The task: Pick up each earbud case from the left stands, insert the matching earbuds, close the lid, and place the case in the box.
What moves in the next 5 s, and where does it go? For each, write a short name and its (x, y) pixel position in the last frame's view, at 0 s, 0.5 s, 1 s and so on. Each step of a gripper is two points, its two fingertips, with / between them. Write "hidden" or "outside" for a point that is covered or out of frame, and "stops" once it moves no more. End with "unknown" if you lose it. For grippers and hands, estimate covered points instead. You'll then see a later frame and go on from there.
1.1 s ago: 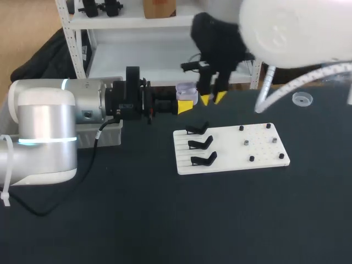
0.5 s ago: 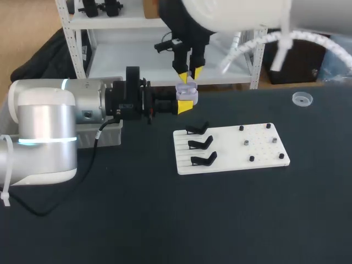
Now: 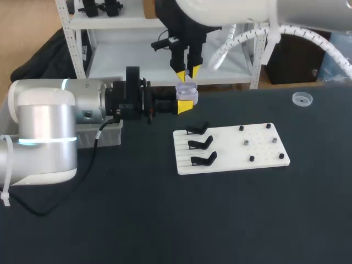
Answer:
purple earbud: (187, 74) (187, 77) (188, 80) (186, 83) (184, 86) (184, 88) (184, 88) (185, 90) stops
robot's right gripper: (184, 79)/(191, 76) (184, 82)/(191, 79) (186, 82)/(193, 80) (184, 87)/(190, 85) (182, 92)/(188, 89) (181, 92)/(187, 90) (183, 92)/(189, 90) (182, 94)/(188, 91) stops

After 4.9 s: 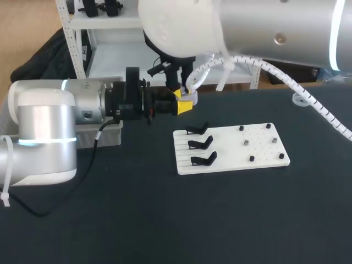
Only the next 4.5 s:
purple earbud case: (187, 95) (187, 95) (187, 95) (187, 95) (187, 95) (187, 95) (171, 91) (145, 83) (90, 83) (74, 93)
robot's left gripper: (191, 98)/(192, 104) (191, 97)/(192, 103) (191, 97)/(192, 103) (191, 97)/(192, 103) (191, 97)/(192, 103) (191, 97)/(192, 103) (190, 96)/(191, 102) (157, 83)/(158, 89) (94, 81)/(96, 87) (74, 95)/(76, 100)
robot's right gripper: (181, 95)/(187, 92) (180, 94)/(188, 89) (179, 85)/(187, 80) (186, 71)/(194, 67) (189, 82)/(197, 79) (189, 87)/(197, 84) (197, 70)/(217, 67) (196, 76)/(231, 72) stops

